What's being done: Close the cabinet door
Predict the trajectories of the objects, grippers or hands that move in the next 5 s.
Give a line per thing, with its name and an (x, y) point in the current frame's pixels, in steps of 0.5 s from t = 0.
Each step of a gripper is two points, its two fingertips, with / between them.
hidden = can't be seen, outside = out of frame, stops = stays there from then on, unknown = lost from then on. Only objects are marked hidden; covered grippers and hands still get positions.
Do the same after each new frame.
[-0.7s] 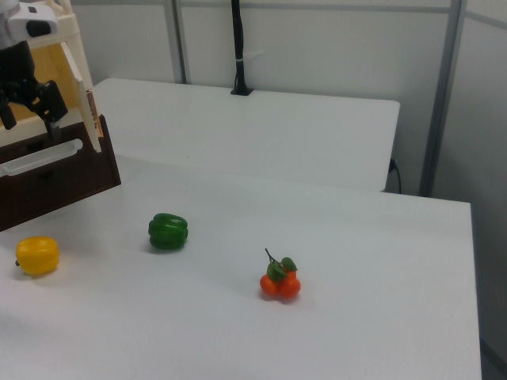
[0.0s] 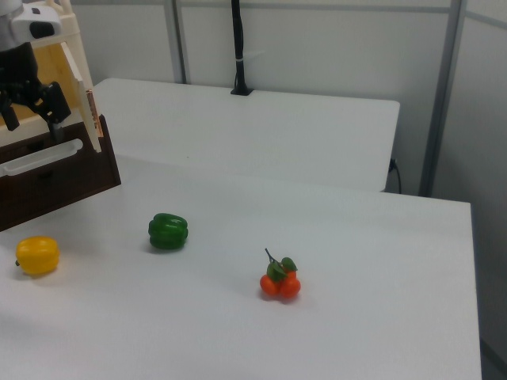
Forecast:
cream cabinet door: (81, 95) (81, 95) (81, 95) (81, 95) (81, 95) (81, 95) (80, 95) (77, 96) (68, 97) (53, 97) (39, 97)
gripper: (58, 139)/(17, 130) (53, 142)/(26, 136) (47, 142)/(33, 139) (49, 135)/(49, 135) (87, 124)/(86, 124) (108, 108)/(108, 108) (118, 99)/(117, 99) (111, 101)/(111, 101) (90, 110)/(89, 110) (61, 113)/(61, 113) (29, 111)/(29, 111)

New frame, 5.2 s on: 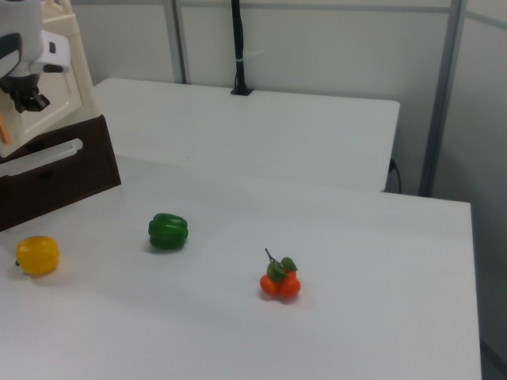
cream cabinet door: (34, 97) (21, 93) (20, 91) (19, 90) stops
gripper: (22, 110)/(22, 110) outside outside outside outside outside outside (40, 159)/(5, 145) (51, 153)/(12, 139) (43, 142)/(4, 129) (58, 143)/(17, 131)

